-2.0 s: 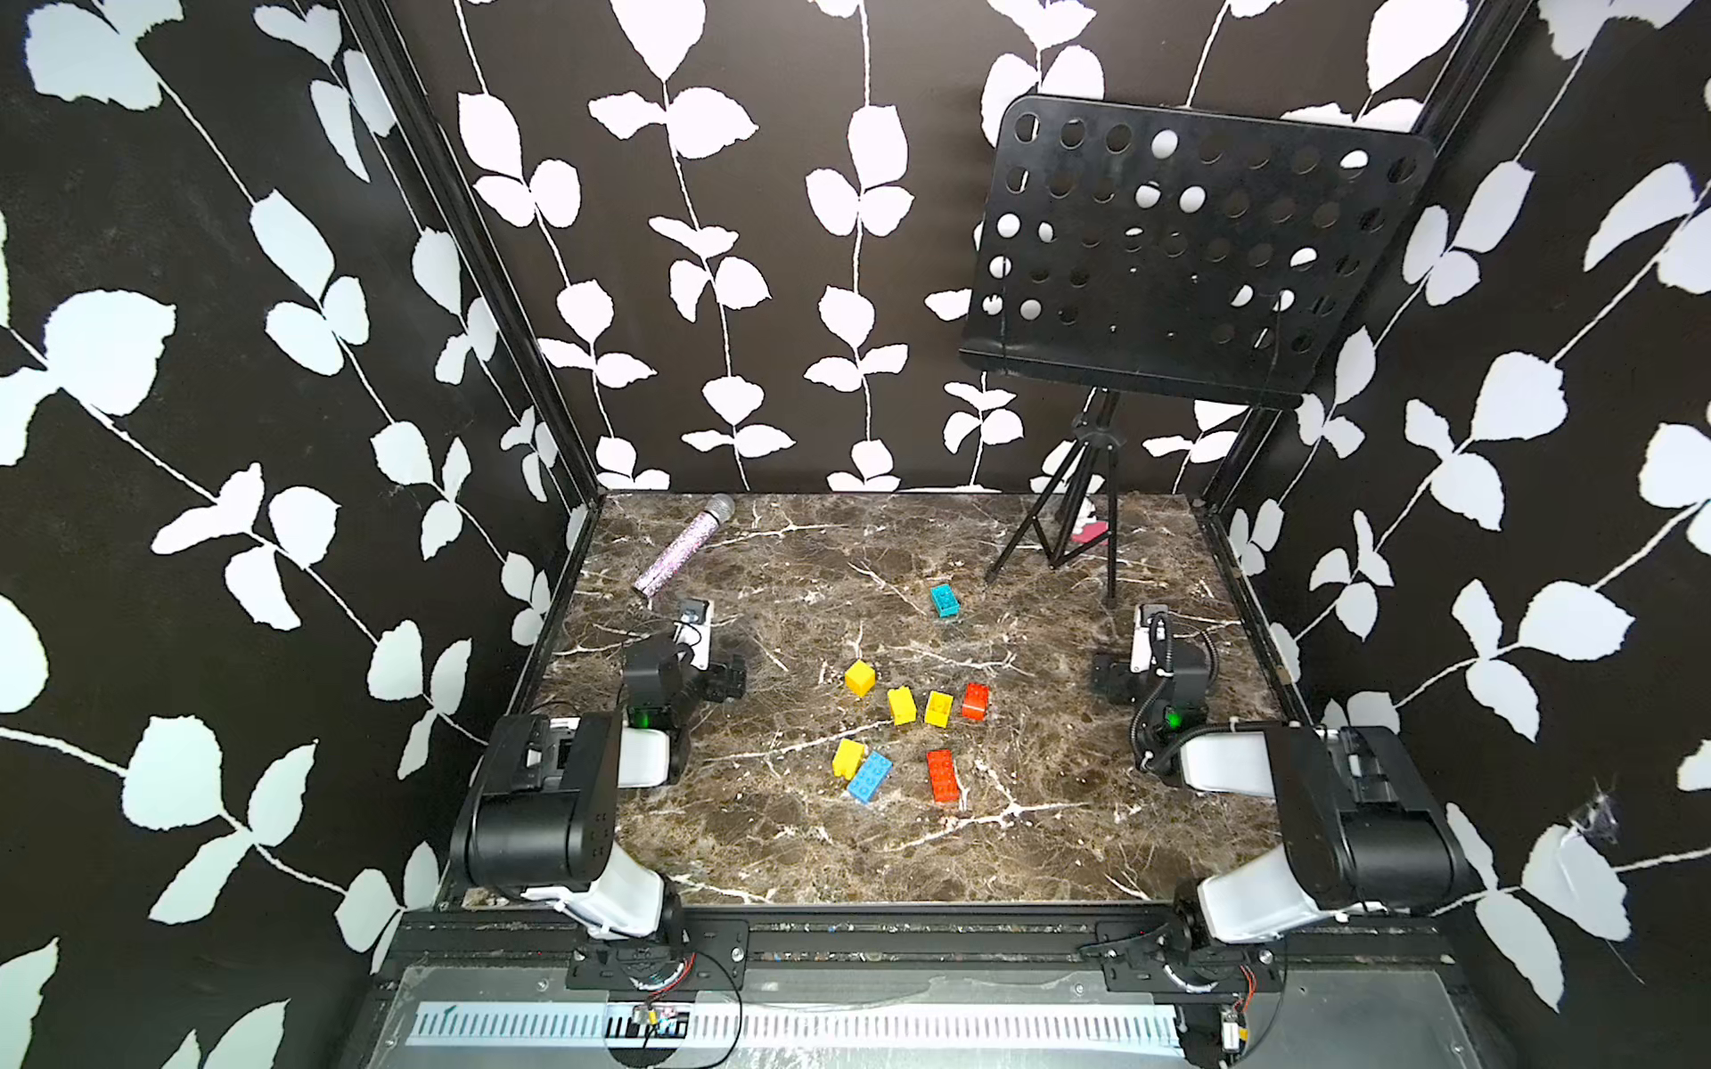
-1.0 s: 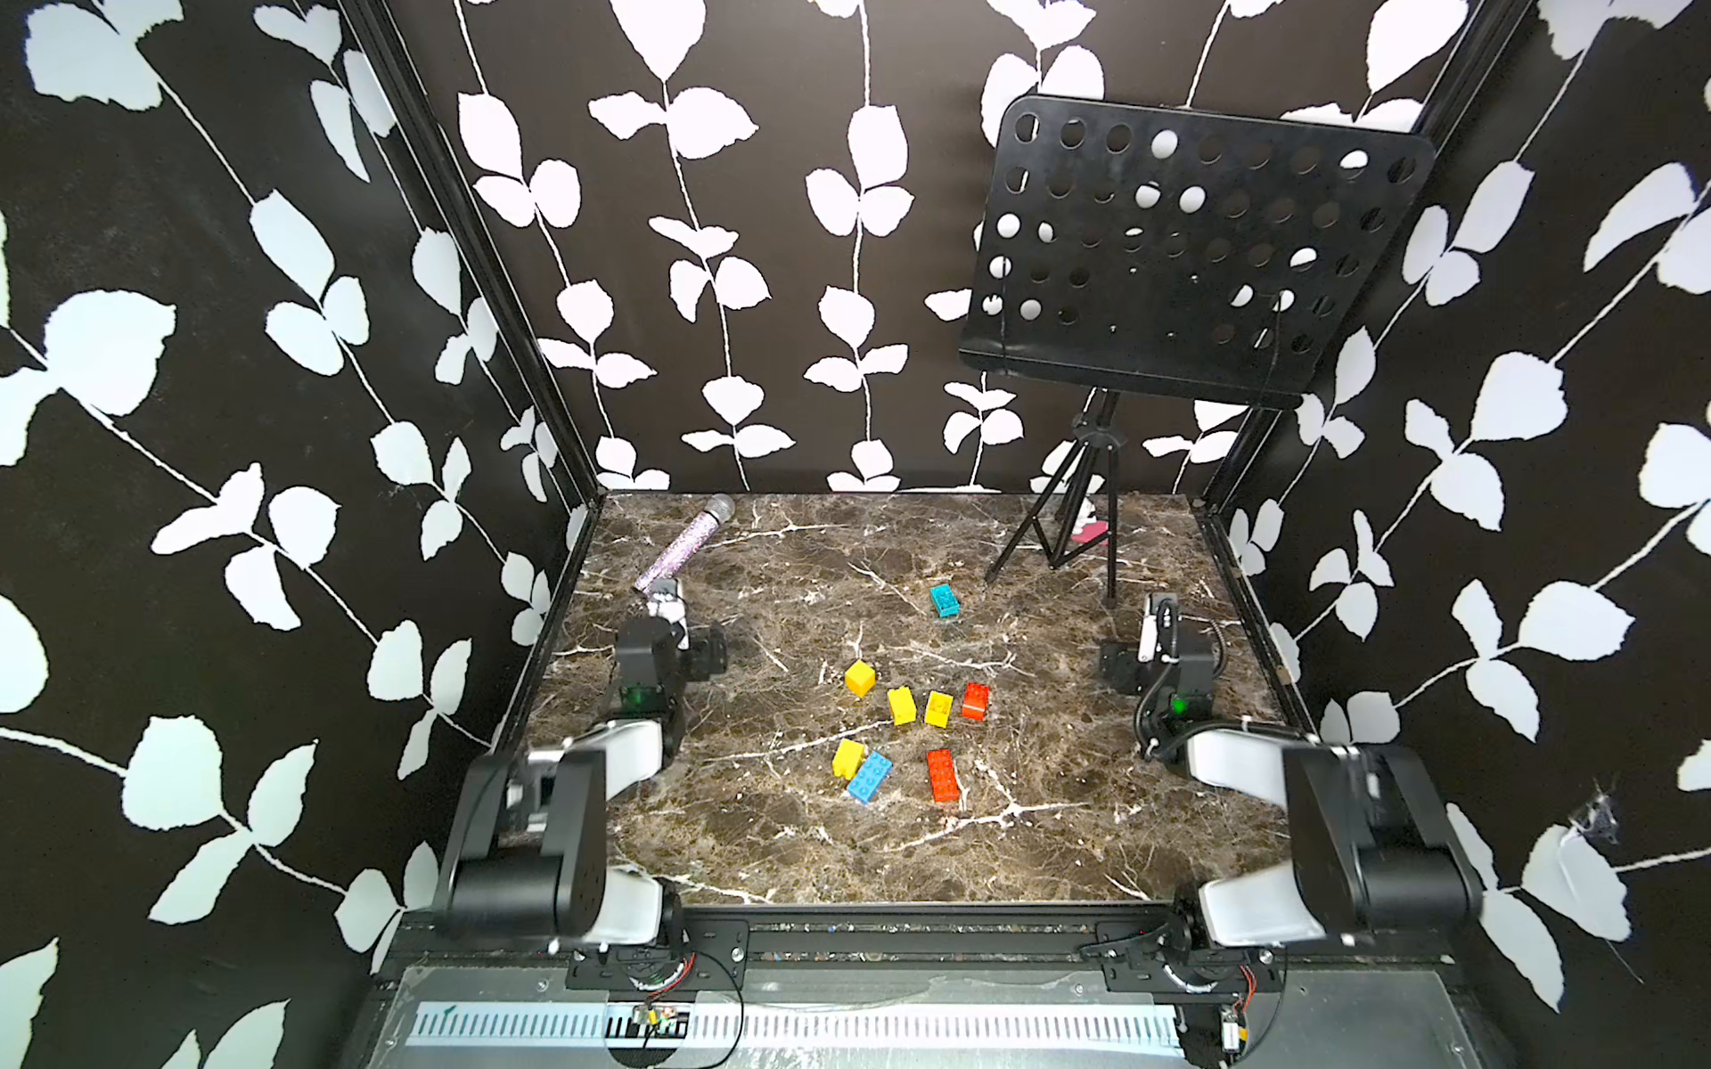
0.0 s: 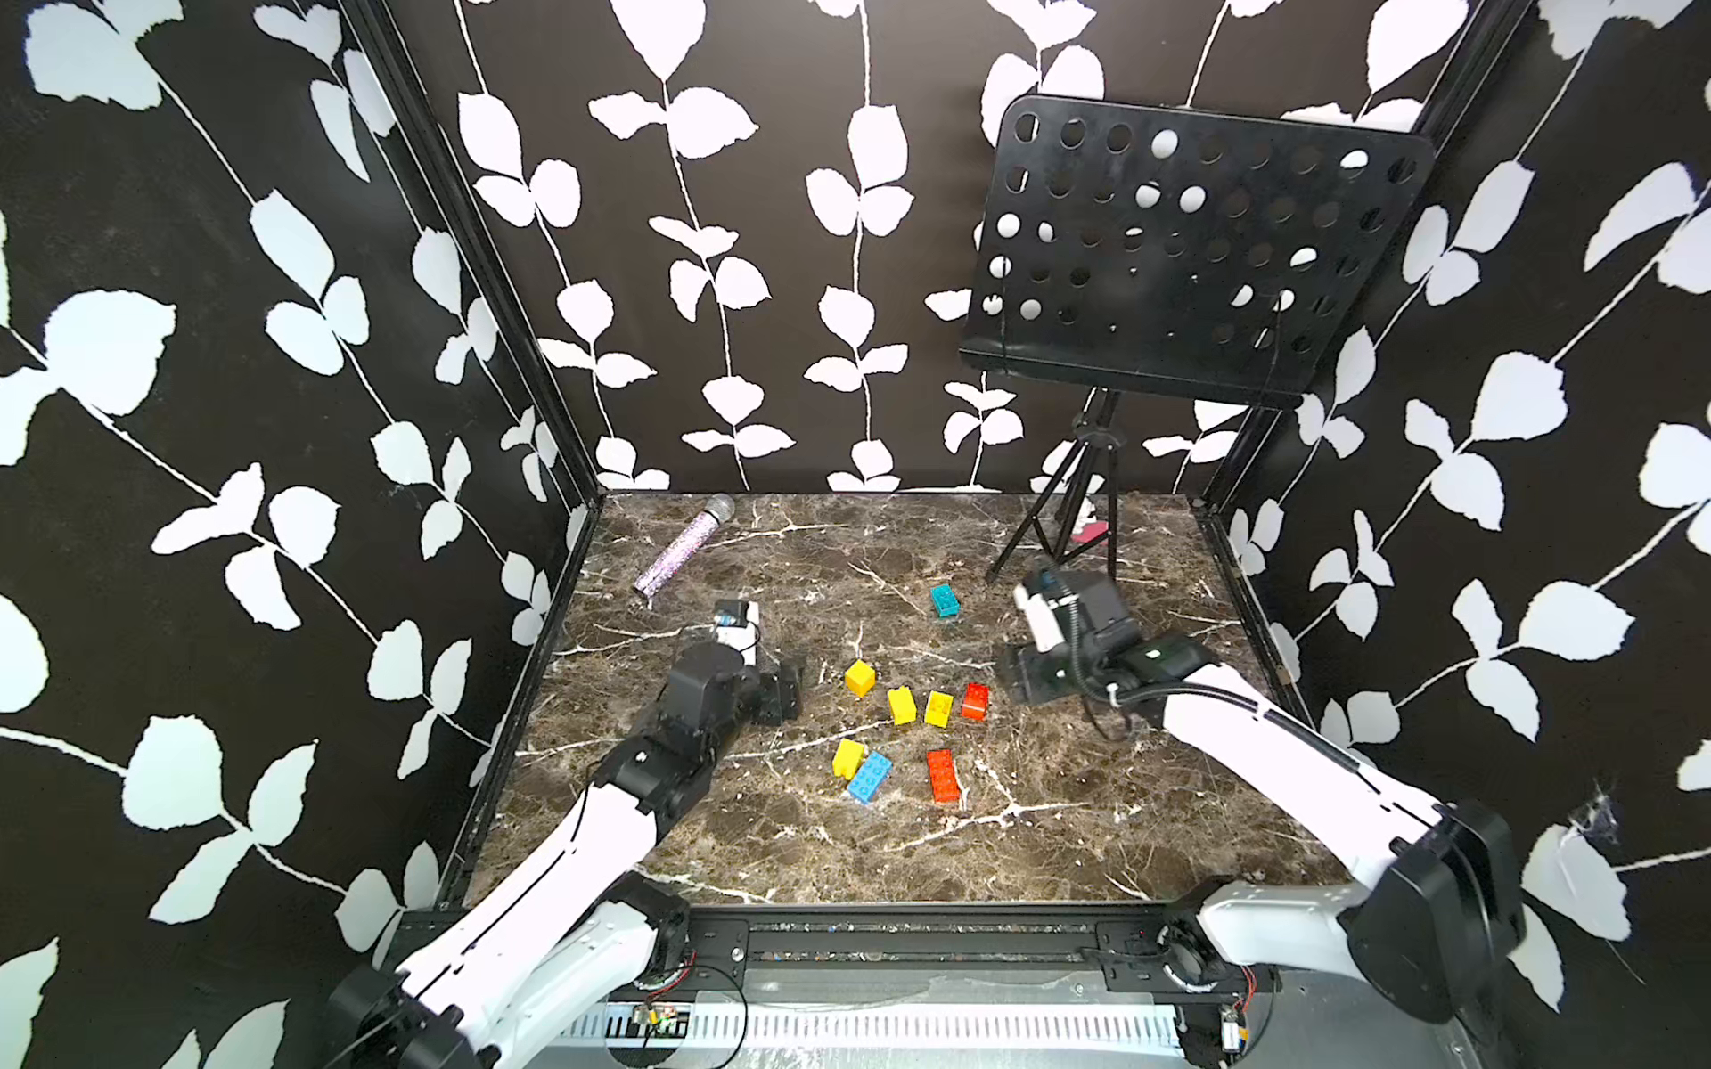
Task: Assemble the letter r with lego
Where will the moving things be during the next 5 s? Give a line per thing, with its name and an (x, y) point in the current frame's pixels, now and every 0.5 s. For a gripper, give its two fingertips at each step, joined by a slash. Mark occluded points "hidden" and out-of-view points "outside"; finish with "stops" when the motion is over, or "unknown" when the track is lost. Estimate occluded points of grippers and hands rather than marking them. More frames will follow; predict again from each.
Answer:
yellow lego brick: (938, 708) (938, 708) (938, 708) (938, 708) (938, 708) (949, 695) (981, 633) (976, 648) (970, 662) (954, 662) hidden
robot's left gripper: (745, 657)/(802, 661) (753, 681)/(805, 678) (773, 690)/(823, 686) (782, 690)/(831, 687) (788, 694)/(835, 691) (820, 645)/(867, 655) (901, 632)/(934, 692) (944, 637)/(969, 693) (966, 645)/(982, 680) (954, 652)/(965, 676) (797, 622)/(818, 633)
robot's right gripper: (988, 672)/(1032, 662) (945, 707)/(977, 701) (924, 704)/(957, 702) (917, 706)/(949, 705) (925, 704)/(948, 704) (937, 686)/(954, 685) (979, 631)/(986, 631) (976, 652)/(980, 650) (975, 663)/(979, 660) (973, 664)/(982, 658) (991, 635)/(1011, 636)

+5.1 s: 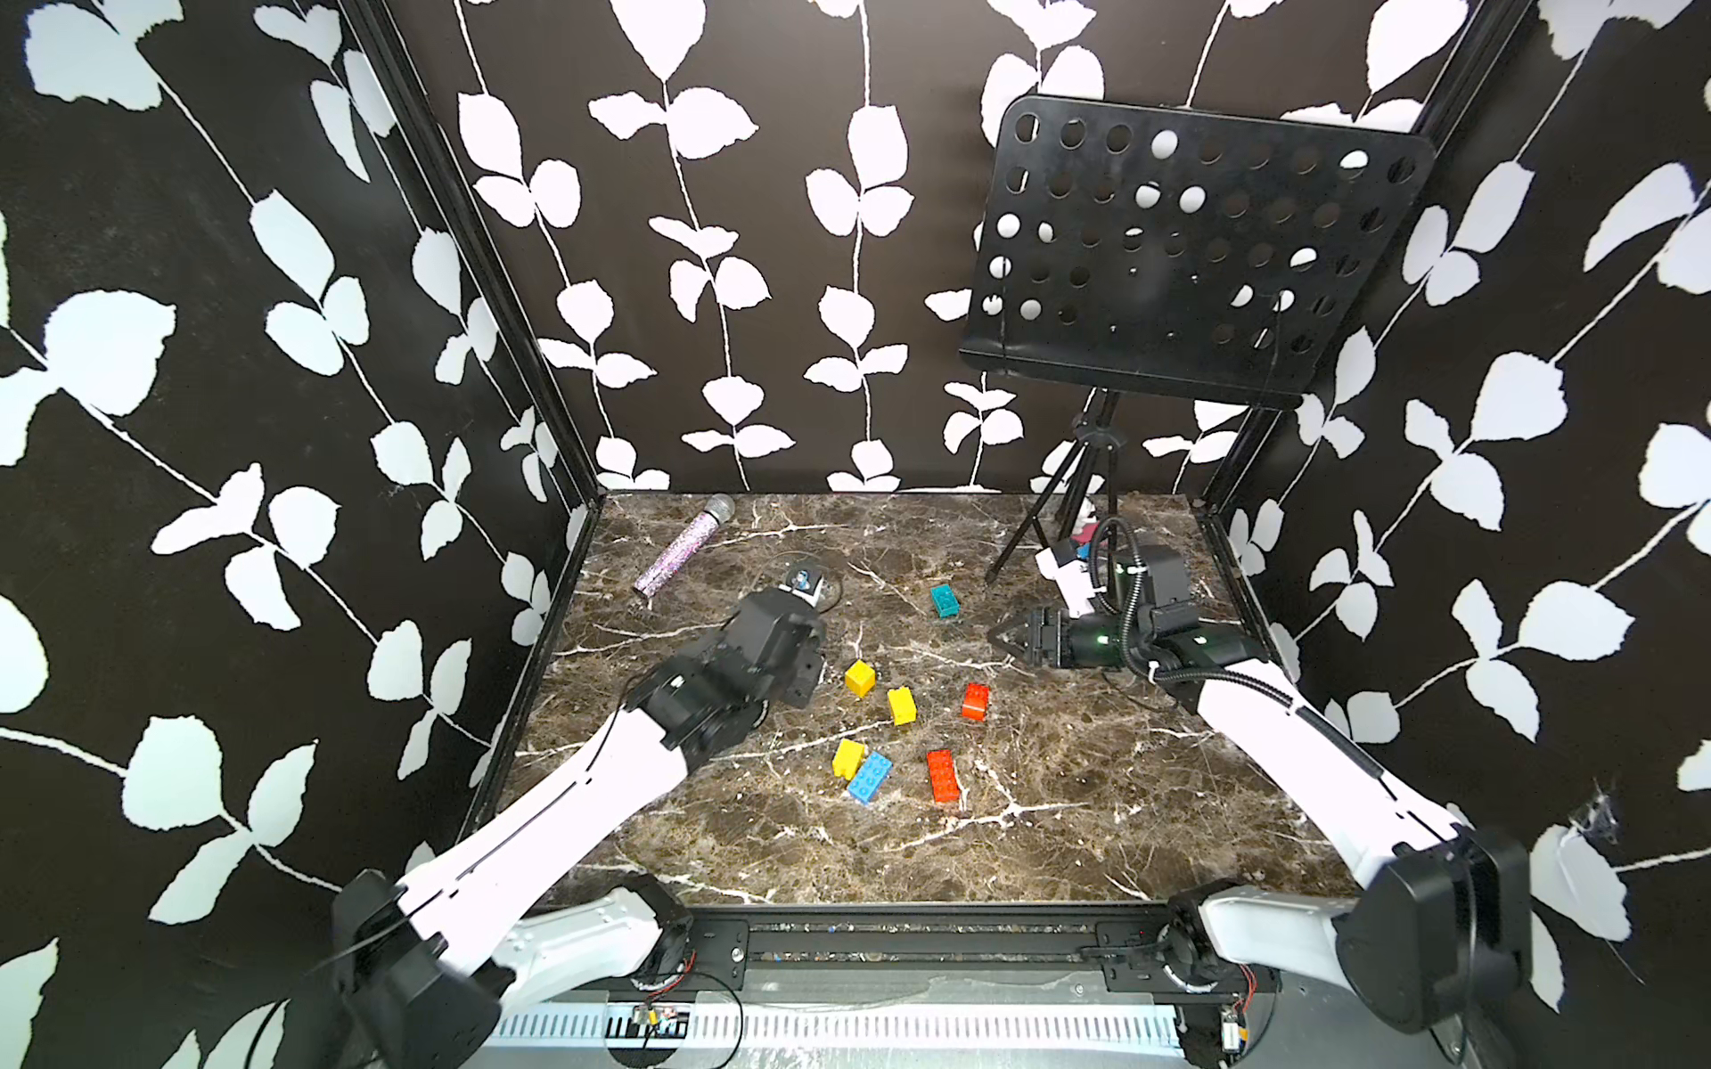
yellow lego brick: (901, 706) (901, 706) (901, 706) (901, 706) (903, 701) (909, 688) (914, 676) (932, 676) (940, 678) hidden hidden
robot's left gripper: (785, 638)/(807, 647) (808, 723)/(827, 732) (807, 731)/(839, 744) (794, 679)/(856, 701) (744, 640)/(814, 652) (748, 644)/(816, 653) (823, 629)/(879, 649) (921, 659)/(942, 666) (928, 664)/(942, 668) (943, 678)/(954, 682) (862, 640)/(864, 640)
robot's right gripper: (987, 638)/(1008, 641) (966, 685)/(991, 685) (945, 710)/(973, 707) (920, 706)/(947, 699) (890, 711)/(917, 699) (890, 721)/(910, 711) (907, 698)/(921, 687) (924, 698)/(938, 682) (930, 698)/(944, 682) (935, 707)/(952, 687) (923, 692)/(953, 662)

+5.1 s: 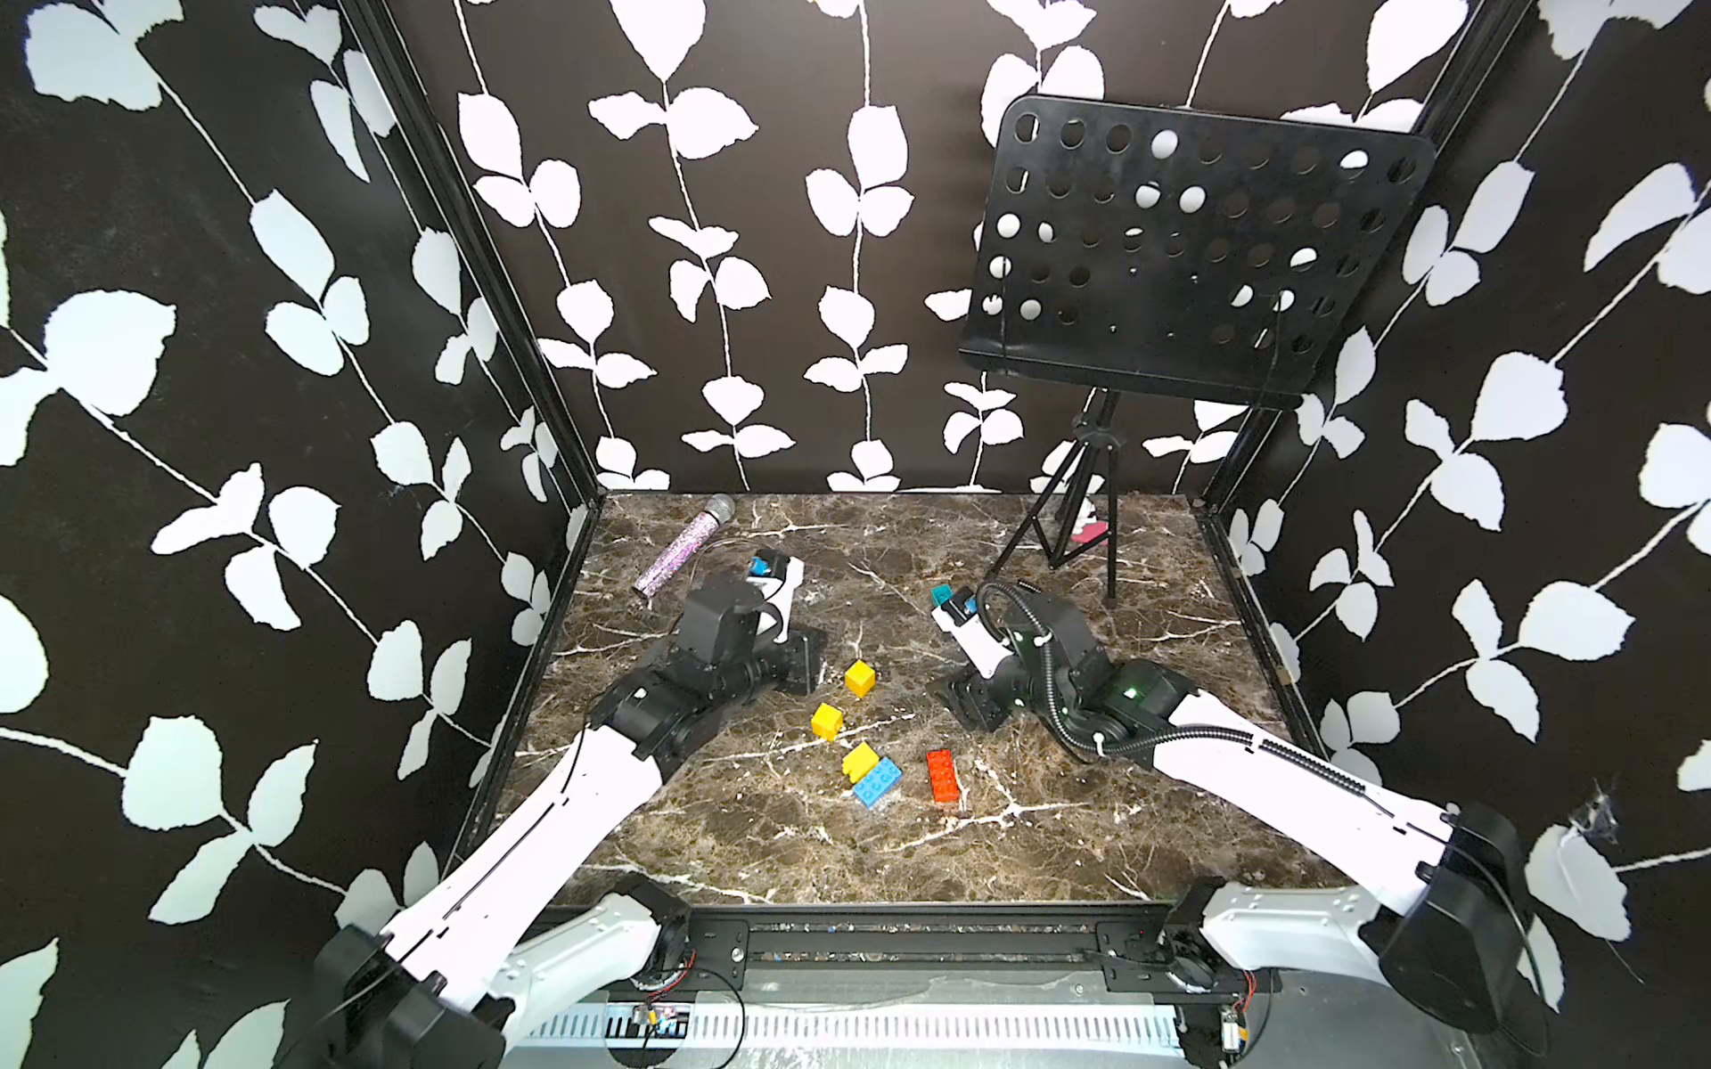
yellow lego brick: hidden (1136, 722) (1136, 722) hidden hidden hidden (1005, 667) (979, 684) (972, 685) stops
robot's left gripper: (824, 638)/(826, 638) (774, 660)/(813, 664) (815, 672)/(857, 678) (834, 677)/(872, 682) (841, 681)/(877, 685) (888, 641)/(918, 647) (954, 681)/(975, 690) (967, 697)/(988, 704) (956, 696)/(980, 705) (956, 696)/(980, 703) (944, 674)/(966, 676)
robot's right gripper: (922, 691)/(952, 661) (977, 647)/(1016, 638) (1101, 672)/(1146, 699) (1113, 699)/(1154, 727) (1118, 709)/(1135, 721) (1060, 667)/(1076, 671) (988, 689)/(1001, 681) (973, 706)/(984, 696) (969, 707)/(979, 696) (967, 710)/(978, 699) (960, 722)/(969, 710)

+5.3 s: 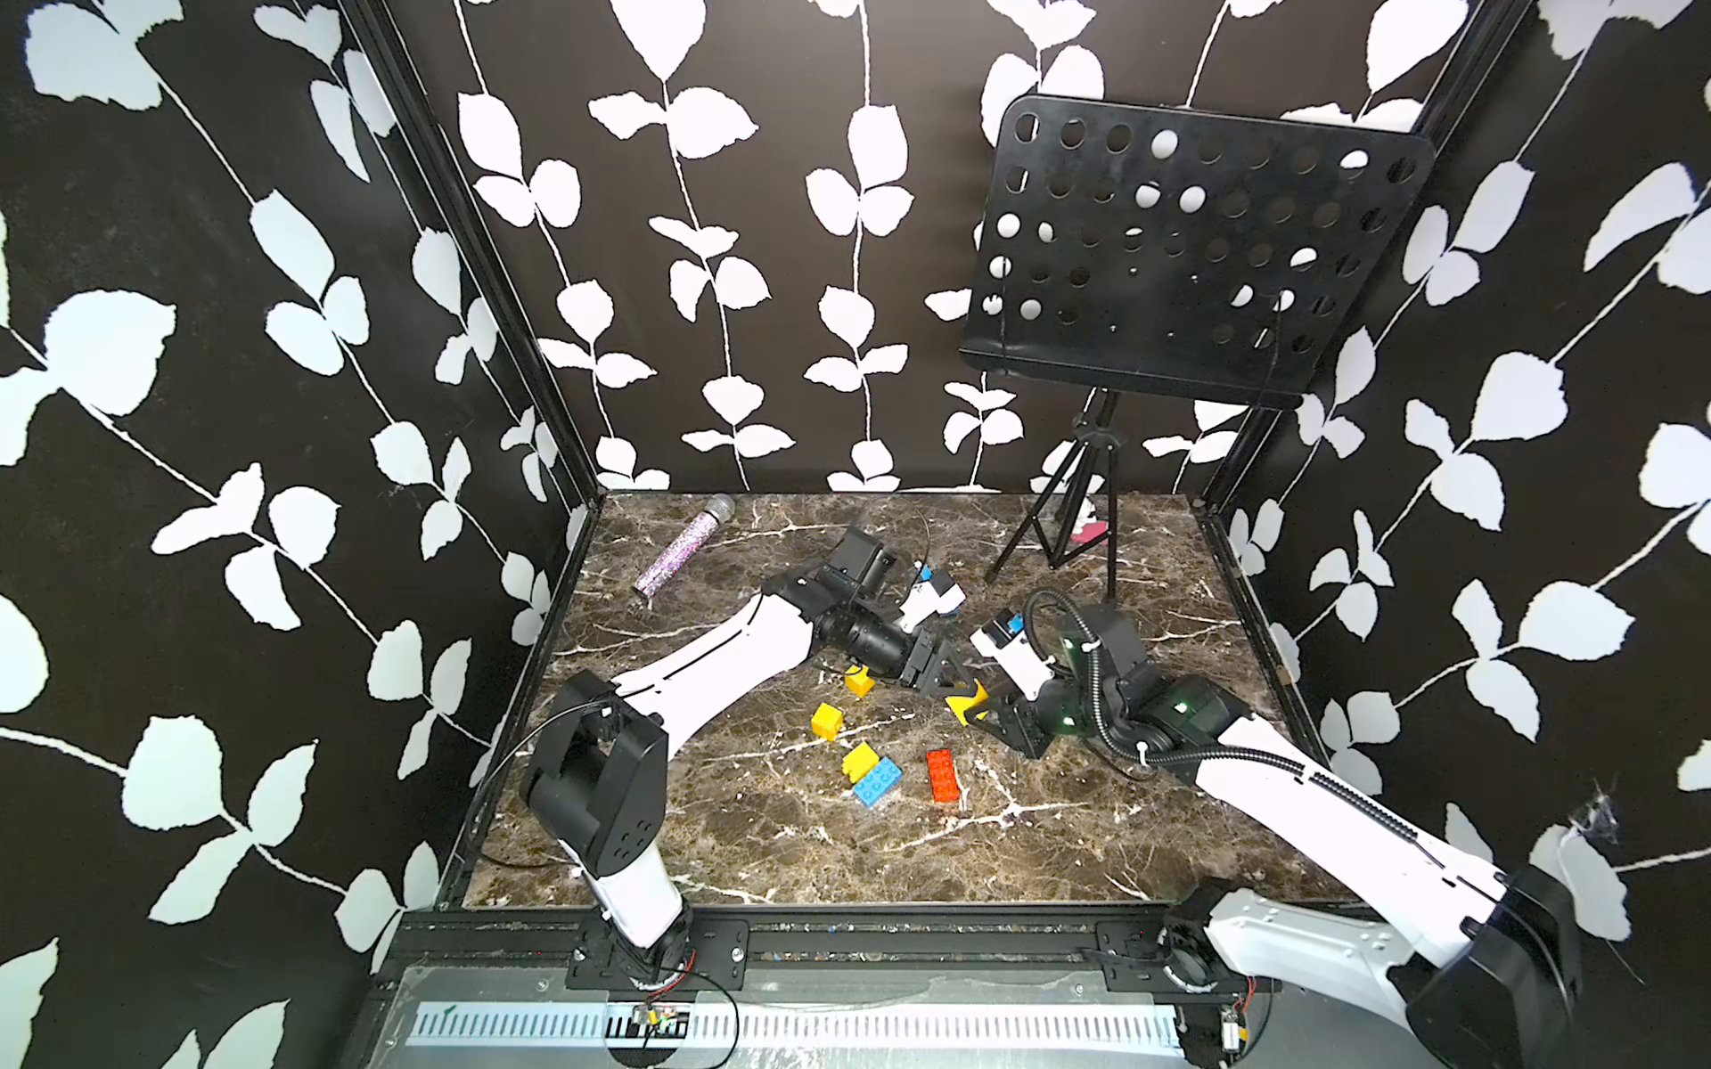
robot's left gripper: (951, 688)/(974, 691) (960, 701)/(981, 705) (966, 704)/(979, 706) (910, 663)/(926, 667) (839, 640)/(858, 649) (854, 661)/(871, 672) stops
robot's right gripper: (962, 719)/(972, 707) (964, 722)/(975, 710) (962, 725)/(977, 708) (969, 706)/(1006, 676) (969, 688)/(1011, 669) (991, 675)/(1036, 665) (1000, 680)/(1045, 672) stops

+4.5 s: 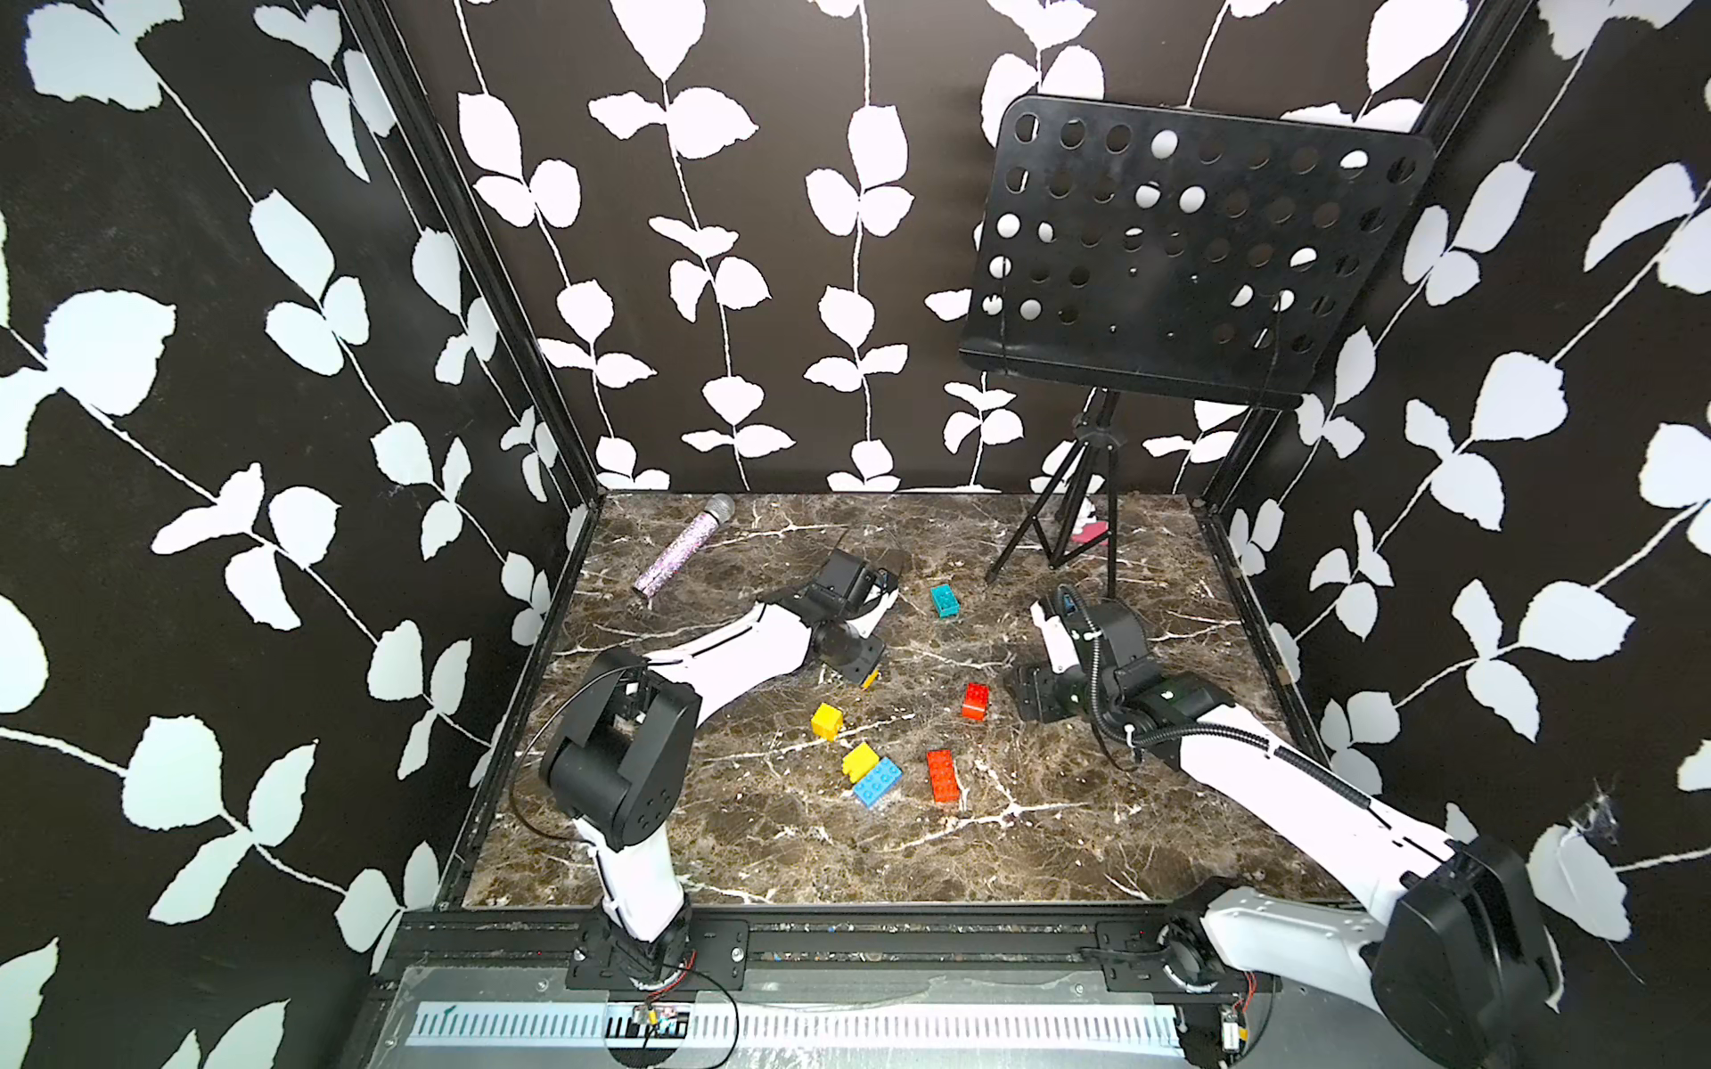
robot's left gripper: (854, 651)/(870, 661) (858, 654)/(874, 664) (838, 665)/(882, 688) (787, 588)/(855, 607) (775, 618)/(842, 630) (779, 631)/(840, 640) (784, 635)/(841, 643) (782, 628)/(847, 634) (771, 608)/(834, 616) (765, 609)/(827, 614) (760, 621)/(822, 625)
robot's right gripper: (1001, 682)/(1045, 673) (1004, 690)/(1047, 681) (998, 691)/(1042, 681) (988, 717)/(1019, 711) (970, 708)/(999, 706) (956, 705)/(986, 706) (974, 719)/(993, 720) (979, 760)/(1004, 760) (962, 740)/(992, 737) (932, 769)/(961, 760) (921, 777)/(950, 766)

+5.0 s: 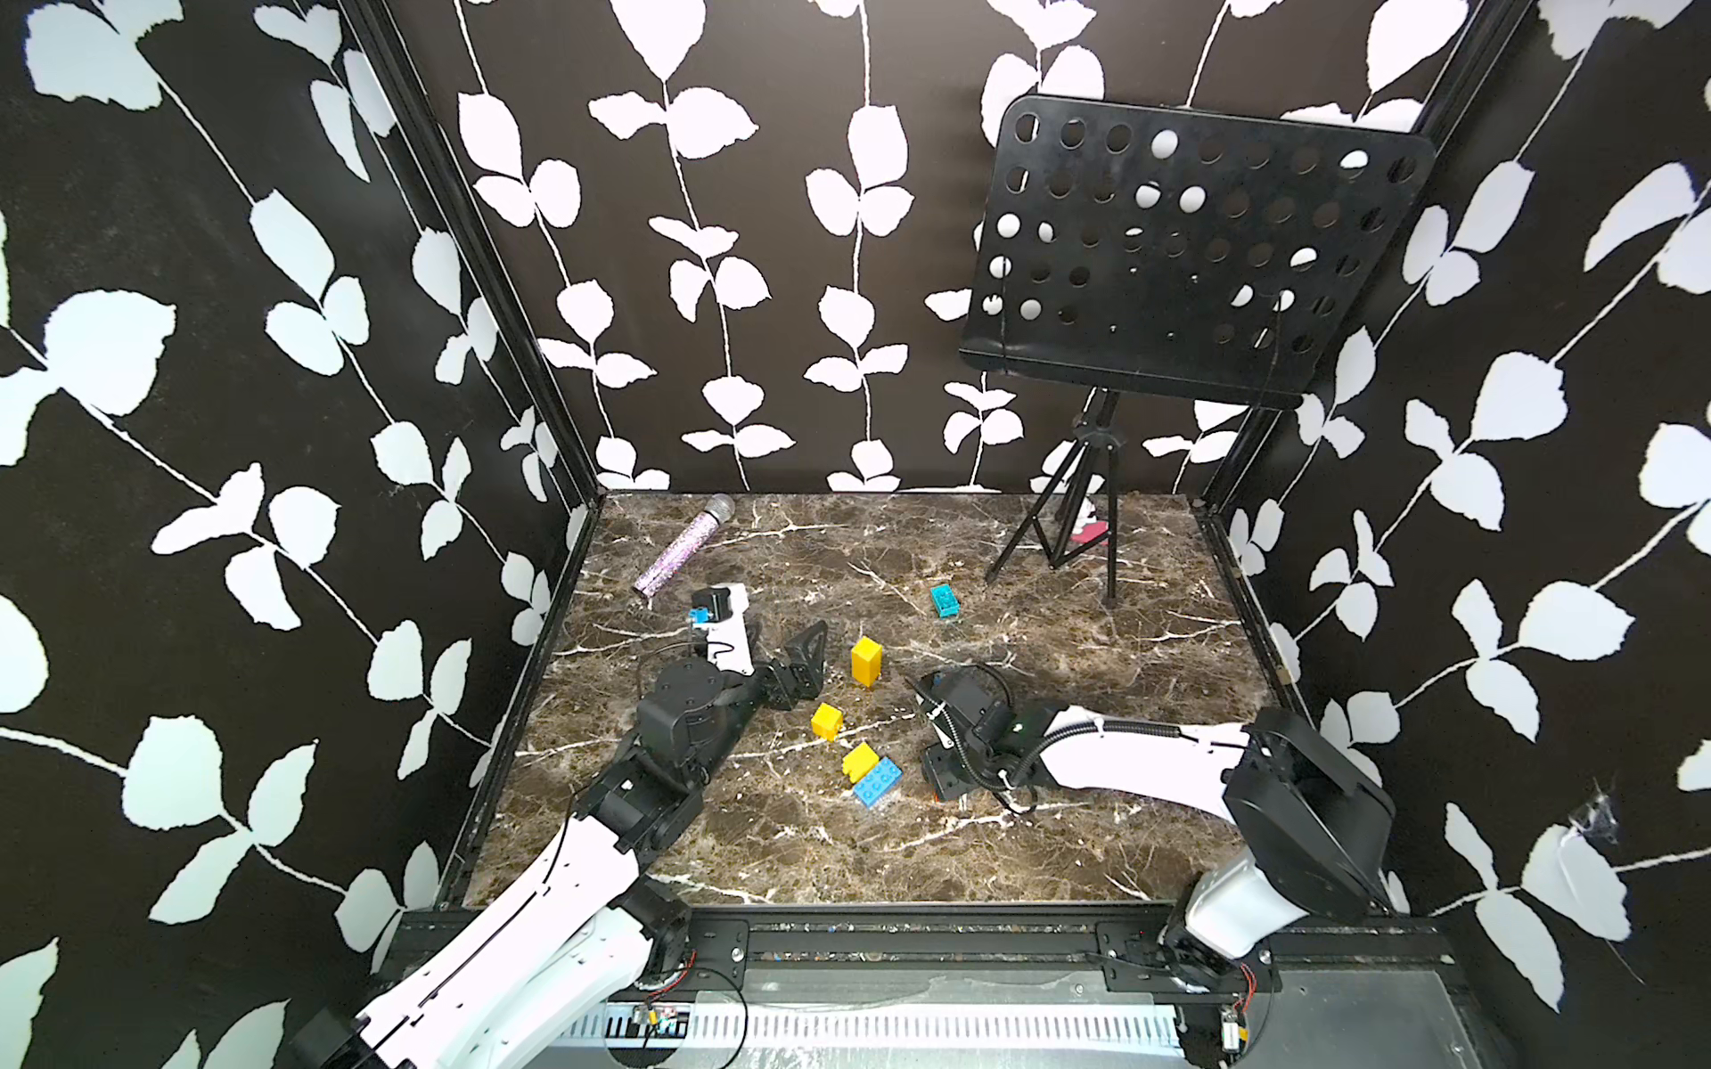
long red lego brick: hidden hidden (1008, 700) (1002, 708) hidden hidden hidden hidden (1008, 738) stops
robot's right gripper: (921, 777)/(950, 766) (930, 776)/(950, 769) (988, 693)/(1007, 694) (979, 718)/(997, 718) (979, 717)/(996, 716) (977, 719)/(994, 718) (974, 721)/(992, 720) (981, 730)/(1001, 730) (987, 748)/(1023, 746) (987, 729)/(1007, 728) (996, 734)/(1003, 733)

